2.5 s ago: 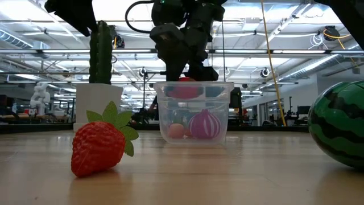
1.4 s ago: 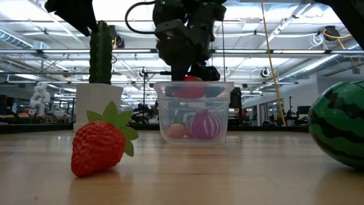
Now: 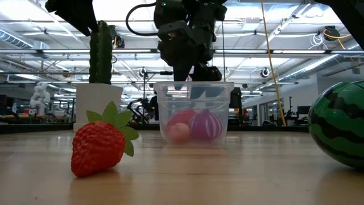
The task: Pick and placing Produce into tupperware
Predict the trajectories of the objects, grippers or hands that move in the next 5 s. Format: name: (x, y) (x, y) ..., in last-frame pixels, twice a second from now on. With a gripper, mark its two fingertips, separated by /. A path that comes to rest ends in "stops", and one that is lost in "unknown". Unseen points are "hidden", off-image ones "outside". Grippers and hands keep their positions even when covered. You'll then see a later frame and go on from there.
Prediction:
robot's left gripper: (90, 37)/(98, 34) (91, 37)/(98, 34) (87, 39)/(93, 35) (105, 10)/outside outside outside outside (66, 44)/(109, 8) outside outside outside
robot's right gripper: (179, 89)/(194, 101) (176, 86)/(192, 99) outside outside outside outside outside outside outside outside outside

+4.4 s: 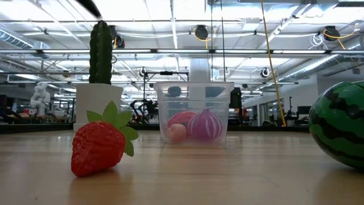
robot's left gripper: (94, 5)/outside outside outside outside/(103, 8) outside/(79, 1) (33, 48)/(123, 36) (27, 76)/(115, 70) (51, 80)/(132, 74) (29, 121)/(121, 117) (51, 124)/(127, 122) (45, 134)/(119, 135)

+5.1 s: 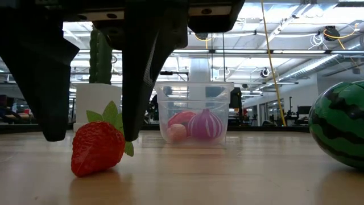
red toy strawberry: (102, 142) (102, 142) (109, 143) (118, 143) (127, 143) (134, 142) (132, 142) (132, 141) (132, 141) (134, 139) (143, 124)
robot's left gripper: (46, 134)/(120, 135) (53, 134)/(125, 135) (72, 134)/(119, 134) (76, 134)/(119, 134) (79, 134)/(124, 133) (96, 139)/(139, 137) (93, 140)/(136, 138) (98, 139)/(138, 138) (101, 139)/(141, 137) (101, 138)/(141, 136) (104, 130)/(143, 128)

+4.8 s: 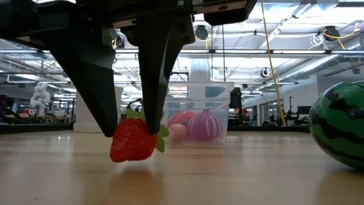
red toy strawberry: (136, 136) (154, 106) (171, 76) (188, 46) (191, 72) (193, 94) (194, 104) (194, 104) (193, 106) (193, 112) (193, 119)
robot's left gripper: (106, 130)/(145, 128) (108, 89)/(145, 85) (157, 19)/(181, 11) (175, 46)/(192, 42) (186, 63)/(201, 60) (184, 96)/(199, 94) (185, 103)/(199, 102) (185, 103)/(199, 102) (185, 103)/(199, 102) (187, 108)/(201, 107) (186, 108)/(202, 107)

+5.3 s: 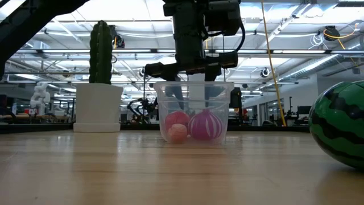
robot's left gripper: (182, 109)/(206, 107) (191, 72)/(217, 64) outside outside outside outside outside outside outside outside outside

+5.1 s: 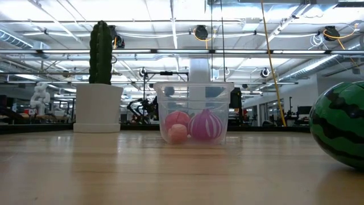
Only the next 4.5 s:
robot's right gripper: outside outside outside outside outside/(361, 0) outside outside outside outside outside

